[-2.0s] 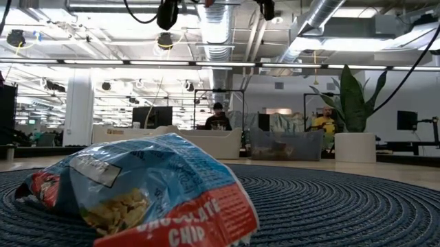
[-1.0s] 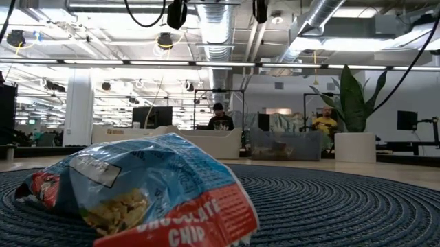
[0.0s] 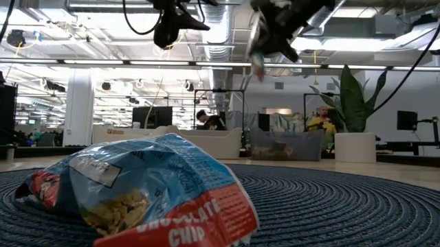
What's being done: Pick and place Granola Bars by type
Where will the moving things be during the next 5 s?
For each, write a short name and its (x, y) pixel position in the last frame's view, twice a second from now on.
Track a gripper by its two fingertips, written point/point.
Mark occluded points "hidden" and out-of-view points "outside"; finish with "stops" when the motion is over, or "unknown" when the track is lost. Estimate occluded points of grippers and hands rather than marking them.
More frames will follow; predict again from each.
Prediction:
blue and red granola bar packet: (256, 58) (280, 94) (276, 134) (277, 139) (277, 144) (278, 148) stops
blue and red chocolate chip granola bar packet: (144, 192) (144, 192) (144, 192) (144, 192) (144, 192) (144, 192) (144, 193) (144, 193) (153, 187) (205, 82) (219, 32)
robot's left gripper: (210, 28)/(216, 6) (210, 15)/outside (208, 5)/outside (168, 10)/outside (111, 41)/(85, 11) (118, 84)/(68, 56) (83, 115)/outside (141, 141)/(69, 135) (130, 202)/(63, 213) (173, 99)/(168, 96) (218, 35)/(219, 34)
robot's right gripper: (247, 55)/(248, 57) (272, 78)/(274, 80) (268, 75)/(276, 81) (251, 49)/(257, 62) outside/(262, 12) outside outside outside outside outside (261, 4)/(268, 17)

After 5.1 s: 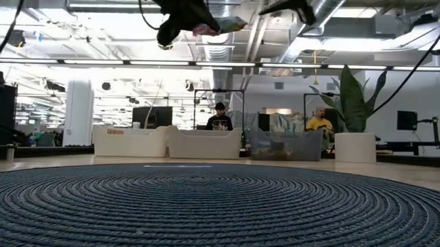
blue and red chocolate chip granola bar packet: (220, 26) (218, 23) (216, 20) (214, 19) (211, 22) (230, 56) (267, 99) (287, 134) (290, 144) stops
robot's left gripper: (217, 33)/(218, 31) (215, 28)/(216, 26) (217, 25)/(219, 22) (216, 22)/(217, 20) (213, 27)/(217, 18) (202, 37)/(208, 26) (192, 15)/(197, 2) (189, 15)/(193, 2) (188, 14)/outside (190, 7)/outside (187, 9)/outside
robot's right gripper: (253, 2)/(259, 15) (225, 6)/(233, 25) (215, 5)/(220, 21) (218, 14)/(219, 18) (219, 17)/(220, 19) (231, 45)/(232, 46) (274, 81)/(275, 81) (284, 85)/(290, 87) (270, 73)/(279, 80) outside outside

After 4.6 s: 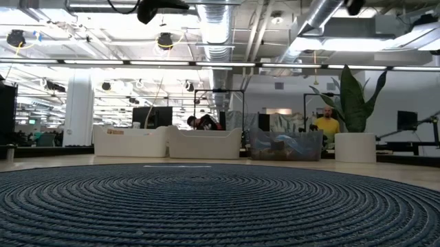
robot's left gripper: (189, 7)/outside (188, 9)/outside (189, 5)/outside (190, 3)/outside outside outside outside (76, 28)/(46, 8) (72, 73)/(45, 61) (65, 47)/(33, 30) (71, 55)/(45, 35)
robot's right gripper: outside outside outside (383, 4)/(367, 19) (382, 46)/(366, 56) (409, 67)/(386, 72) stops

